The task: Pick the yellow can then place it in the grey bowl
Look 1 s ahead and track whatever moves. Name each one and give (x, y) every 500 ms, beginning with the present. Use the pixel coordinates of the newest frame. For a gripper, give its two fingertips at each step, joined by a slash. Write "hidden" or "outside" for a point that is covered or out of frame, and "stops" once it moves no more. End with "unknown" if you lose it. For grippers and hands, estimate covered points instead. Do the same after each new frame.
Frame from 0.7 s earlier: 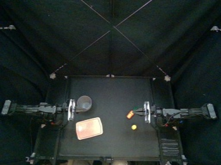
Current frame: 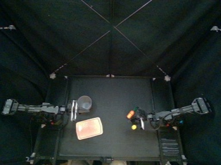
right gripper: (128, 121)/(129, 122) (132, 125)/(132, 128) (133, 124)/(135, 130)

